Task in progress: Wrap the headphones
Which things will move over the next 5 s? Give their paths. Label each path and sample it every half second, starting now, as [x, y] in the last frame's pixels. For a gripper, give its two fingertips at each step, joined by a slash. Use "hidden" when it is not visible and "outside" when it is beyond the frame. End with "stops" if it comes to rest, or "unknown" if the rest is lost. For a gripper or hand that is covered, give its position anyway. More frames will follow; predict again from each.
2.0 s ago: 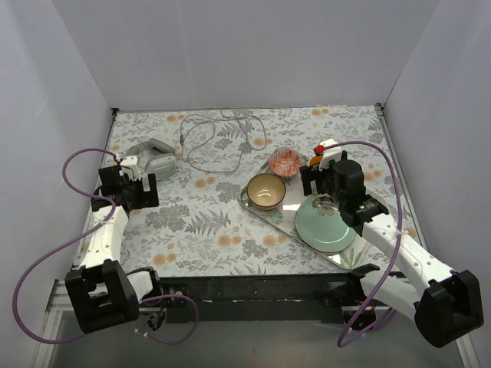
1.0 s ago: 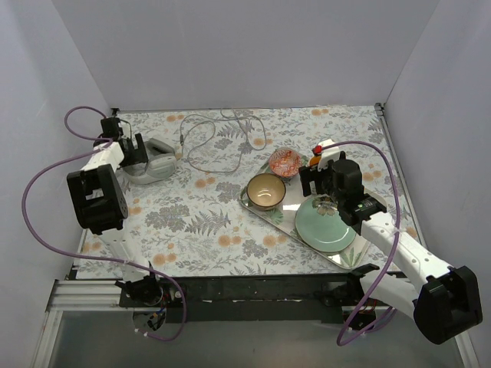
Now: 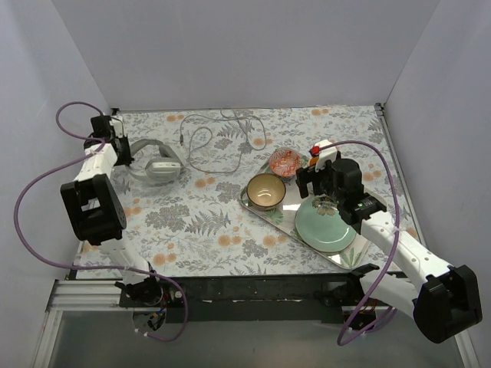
white over-ear headphones: [155, 161] [178, 145] [183, 152] [187, 157] [191, 162] [187, 149] [166, 100] [157, 73] [156, 69] stops
grey headphone cable: [222, 141] [224, 151] [224, 153] [224, 152] [224, 151] [223, 151] [221, 142] [221, 130] [222, 125] stops
robot's left gripper: [128, 162]/[131, 162] [152, 134]/[155, 134] [151, 143]/[155, 143] [154, 149]/[160, 149] [157, 155]/[163, 157] [159, 148]/[163, 148] [132, 104]/[136, 103] [130, 77]/[133, 76] [132, 76]/[136, 75] [131, 75]/[134, 74] [136, 78]/[139, 76]
robot's right gripper: [296, 180]/[319, 169] [219, 151]/[239, 131] [194, 157]/[215, 142] [205, 150]/[214, 144] [207, 151]/[214, 142] [203, 150]/[217, 126] [214, 148]/[230, 122] [212, 159]/[225, 143] [212, 184]/[219, 167] [224, 173]/[236, 158] [219, 151]/[219, 150]

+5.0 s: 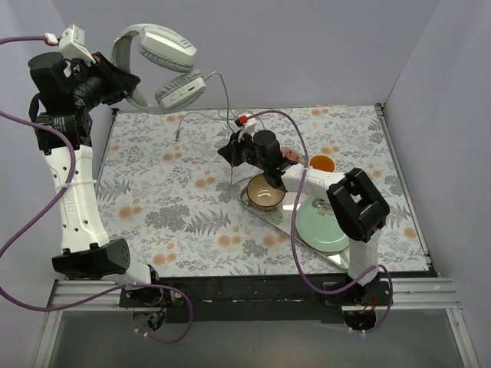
white over-ear headphones: [160, 70] [153, 88] [196, 135] [220, 158] [238, 166] [246, 146] [240, 91] [222, 52] [196, 43] [196, 105] [212, 144]
grey headphone cable: [222, 126] [224, 125] [234, 135] [241, 142] [244, 139] [242, 131] [230, 109] [222, 100] [213, 109] [212, 132] [225, 140]
robot's left gripper: [136, 78]/[139, 77] [123, 98]/[126, 96] [171, 128]/[175, 129] [194, 135]/[197, 137] [219, 149]/[222, 151] [225, 130]/[228, 132] [206, 80]/[210, 81] [184, 46]/[189, 46] [147, 40]/[151, 39] [154, 95]/[158, 96] [178, 118]/[181, 121]
robot's right gripper: [219, 150]/[219, 150] [262, 158]/[262, 158] [259, 122]/[259, 122] [232, 100]/[232, 100] [240, 88]/[240, 88] [237, 114]/[237, 114] [215, 136]/[217, 132] [210, 145]/[210, 145] [206, 175]/[206, 175] [214, 165]/[214, 165] [245, 116]/[245, 116]

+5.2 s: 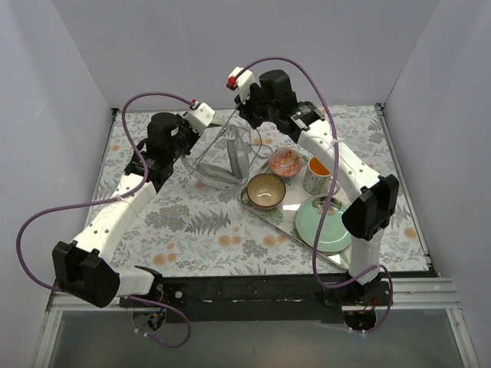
white over-ear headphones: [218, 156] [219, 153] [219, 145] [223, 116] [220, 79] [202, 57] [177, 52] [177, 83] [195, 131] [215, 149] [221, 155]
grey headphone cable: [230, 143] [230, 140] [229, 136] [224, 119] [217, 101] [203, 94] [184, 97] [187, 119] [209, 146] [221, 149] [224, 150]
robot's left gripper: [189, 128]/[192, 131] [190, 131]/[193, 134] [190, 126]/[194, 129] [191, 90]/[195, 91] [182, 64]/[187, 65] [162, 53]/[166, 52] [141, 59]/[145, 57] [140, 82]/[144, 81] [163, 121]/[167, 122] [187, 128]/[191, 130] [193, 136]/[197, 138]
robot's right gripper: [241, 113]/[241, 113] [237, 114]/[237, 114] [243, 111]/[243, 111] [232, 101]/[234, 98] [216, 129]/[218, 127] [212, 149]/[212, 149] [197, 179]/[197, 179] [187, 187]/[187, 187] [224, 141]/[224, 141] [236, 124]/[236, 124] [243, 128]/[243, 128]

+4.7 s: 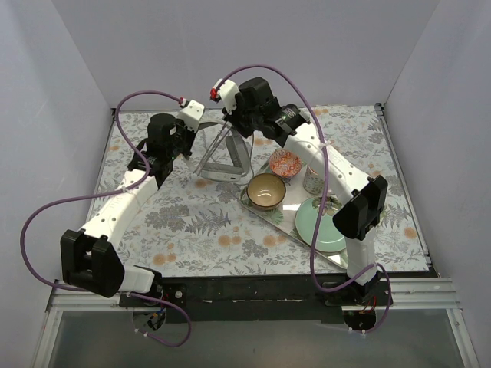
white over-ear headphones: [219, 154] [222, 156] [220, 146] [219, 116] [218, 88] [215, 64] [188, 52] [178, 65] [186, 110] [205, 147] [212, 158]
grey headphone cable: [223, 150] [226, 150] [223, 138] [216, 118] [211, 101] [205, 89] [181, 89] [170, 98] [182, 131] [208, 144] [217, 150]
robot's left gripper: [190, 133]/[194, 135] [196, 137]/[199, 139] [194, 124]/[198, 126] [191, 104]/[195, 106] [182, 72]/[187, 73] [175, 53]/[180, 53] [151, 49]/[155, 47] [135, 65]/[139, 64] [146, 103]/[150, 103] [174, 121]/[178, 124] [186, 136]/[190, 138]
robot's right gripper: [236, 124]/[236, 124] [243, 129]/[243, 129] [235, 106]/[238, 103] [219, 117]/[222, 113] [209, 134]/[212, 130] [211, 143]/[211, 143] [203, 174]/[203, 174] [196, 193]/[196, 193] [211, 161]/[211, 161] [243, 116]/[243, 116] [247, 123]/[247, 123]

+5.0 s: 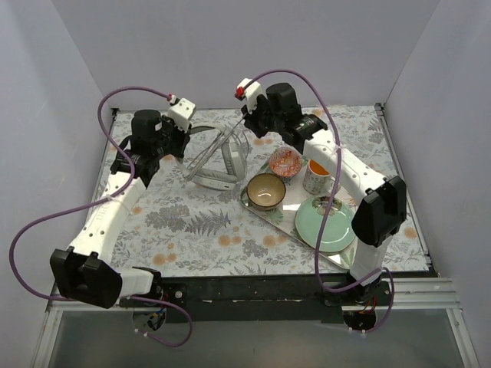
white over-ear headphones: [213, 159] [213, 143] [215, 126] [214, 102] [208, 70] [173, 61] [167, 82] [185, 132] [208, 161] [217, 170] [220, 160]
grey headphone cable: [217, 150] [215, 138] [214, 121] [211, 101] [205, 80] [173, 78] [165, 97] [182, 136] [209, 151] [217, 158] [216, 150]
robot's left gripper: [187, 137]/[190, 139] [188, 118]/[192, 120] [188, 104]/[192, 105] [184, 80]/[188, 81] [174, 65]/[178, 65] [137, 65]/[140, 63] [126, 77]/[130, 75] [154, 128]/[158, 128] [182, 141]/[186, 143] [198, 151]/[201, 153] [205, 144]/[208, 146]
robot's right gripper: [246, 123]/[246, 123] [241, 124]/[245, 119] [219, 136]/[224, 131] [219, 143]/[222, 140] [213, 154]/[213, 154] [205, 184]/[205, 184] [186, 201]/[186, 201] [196, 162]/[196, 162] [240, 124]/[240, 124] [240, 136]/[240, 136] [234, 144]/[236, 140]

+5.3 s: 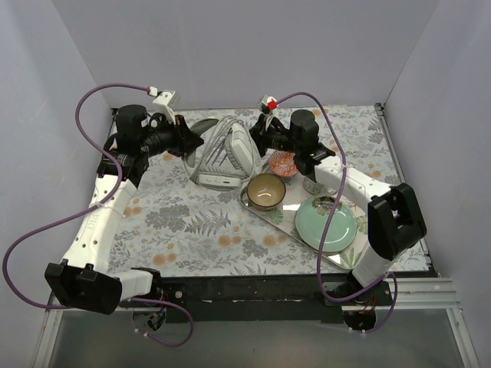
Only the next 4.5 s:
white over-ear headphones: [222, 153] [221, 145] [209, 144] [191, 151] [184, 156] [178, 157] [169, 152] stops
grey headphone cable: [216, 146] [212, 142] [201, 143] [185, 150] [178, 154] [171, 155] [163, 152] stops
robot's left gripper: [201, 139]/[204, 140] [195, 145]/[199, 144] [184, 153]/[187, 151] [165, 161]/[168, 159] [159, 172]/[161, 170] [160, 171]/[162, 169] [149, 169]/[151, 167] [145, 167]/[154, 158] [135, 174]/[153, 158] [119, 162]/[143, 150]
robot's right gripper: [232, 145]/[234, 141] [229, 152]/[231, 150] [214, 151]/[216, 152] [191, 158]/[192, 160] [186, 168]/[187, 171] [189, 173]/[191, 177] [187, 179]/[190, 183] [186, 157]/[191, 159] [208, 152]/[213, 153] [230, 145]/[243, 139]

